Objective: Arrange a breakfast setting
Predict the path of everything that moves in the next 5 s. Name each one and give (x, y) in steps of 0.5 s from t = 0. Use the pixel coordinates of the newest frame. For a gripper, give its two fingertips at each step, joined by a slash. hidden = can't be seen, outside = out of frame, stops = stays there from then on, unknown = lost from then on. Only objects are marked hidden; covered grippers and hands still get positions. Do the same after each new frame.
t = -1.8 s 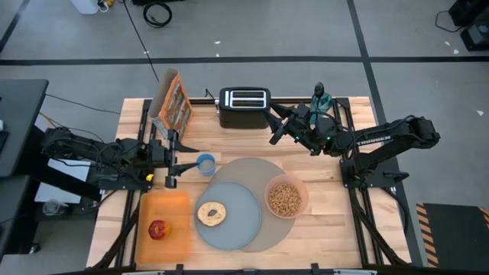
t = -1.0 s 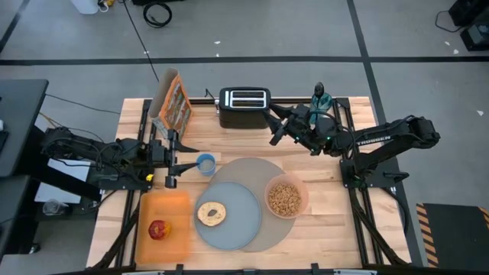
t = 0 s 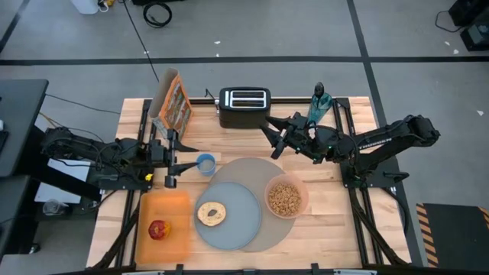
robot's left gripper: (199, 151)/(199, 162) (199, 151)/(199, 162) (199, 151)/(199, 162) (199, 151)/(199, 162) (198, 149)/(197, 160) (198, 152)/(197, 163) (178, 178)/(177, 185) (162, 216)/(158, 224) (153, 226)/(148, 233) (159, 230)/(153, 236) (156, 227)/(151, 233)
robot's right gripper: (260, 125)/(265, 117) (260, 125)/(265, 117) (260, 125)/(265, 118) (258, 133)/(262, 124) (257, 150)/(259, 138) (256, 158)/(258, 145) (255, 155)/(257, 142) (254, 144)/(258, 132) stops

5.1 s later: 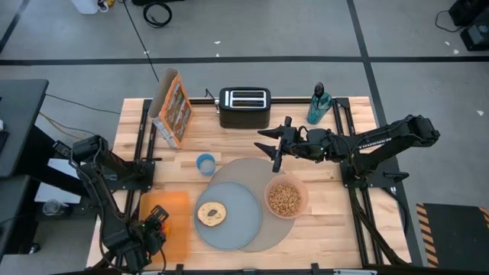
red apple: (159, 230) (159, 230) (159, 230) (157, 224) (168, 215) (199, 203) (230, 192) (239, 192) (238, 198) (236, 200) (234, 203)
robot's left gripper: (156, 227)/(151, 233) (157, 229)/(152, 235) (156, 233)/(155, 234) (153, 227)/(153, 227) (163, 218)/(162, 218) (199, 204)/(199, 204) (226, 190)/(226, 191) (239, 190)/(239, 190) (236, 195)/(236, 195) (233, 201)/(233, 201) (232, 202)/(231, 204)
robot's right gripper: (254, 143)/(258, 132) (254, 143)/(258, 132) (254, 143)/(258, 132) (254, 144)/(257, 133) (254, 144)/(257, 133) (254, 145)/(257, 134) (260, 141)/(264, 131) (265, 142)/(269, 131) stops

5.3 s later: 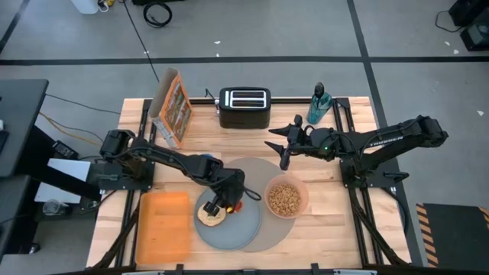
robot's left gripper: (235, 199)/(231, 205) (234, 194)/(228, 203) (230, 190)/(226, 197) (225, 172)/(223, 180) (220, 164)/(218, 173) (217, 173)/(215, 182) (203, 165)/(202, 174) (197, 163)/(197, 172) stops
robot's right gripper: (265, 142)/(269, 131) (265, 141)/(269, 131) (283, 129)/(289, 120) (291, 105)/(299, 98) (305, 91)/(316, 86) (305, 80)/(320, 75) (307, 80)/(322, 74) (309, 84)/(323, 80) (310, 89)/(324, 85) (310, 90)/(320, 88) (310, 88)/(319, 86)

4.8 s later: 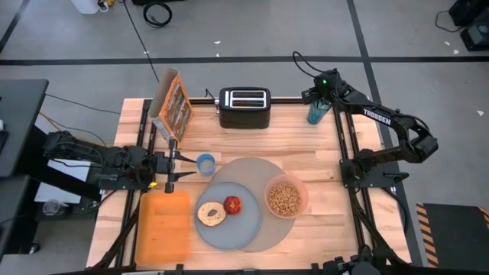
metal spoon: (317, 101) (317, 101) (318, 100) (320, 98) (317, 93) (308, 97) (291, 121) (273, 144) (261, 162) (258, 174) (258, 183)
robot's right gripper: (311, 90)/(320, 88) (312, 85)/(321, 83) (318, 79)/(328, 76) (324, 72)/(334, 69) (327, 67)/(336, 63) (305, 85)/(308, 78) (281, 113)/(279, 105) (264, 130)/(260, 124) (251, 149)/(247, 145) (248, 161)/(245, 156) (247, 169)/(244, 164)

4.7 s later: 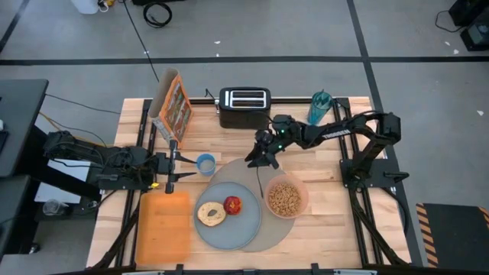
metal spoon: (258, 178) (258, 187) (258, 193) (260, 197) (261, 199) (262, 199) (263, 201) stops
robot's left gripper: (197, 163)/(197, 172) (197, 163)/(197, 172) (198, 164)/(197, 173) (198, 164)/(197, 173) (198, 164)/(197, 173) (198, 164)/(197, 173) (198, 164)/(197, 173) (198, 164)/(197, 173) (198, 164)/(197, 173) (191, 160)/(191, 169) (182, 153)/(181, 162)
robot's right gripper: (247, 167)/(245, 161) (246, 175)/(244, 170) (244, 182)/(243, 179) (245, 184)/(245, 180) (246, 187)/(246, 183) (246, 187)/(246, 182) (247, 186)/(247, 182) (246, 185)/(247, 180) (246, 179)/(246, 174) (254, 159)/(254, 151) (268, 144)/(269, 133)

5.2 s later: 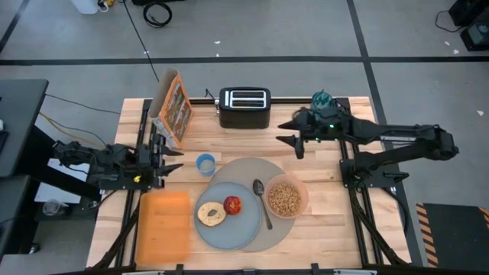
robot's right gripper: (275, 138)/(277, 127) (295, 130)/(299, 121) (308, 132)/(310, 123) (308, 136)/(310, 127) (305, 139)/(307, 131) (303, 146)/(304, 139) (303, 151)/(302, 143) stops

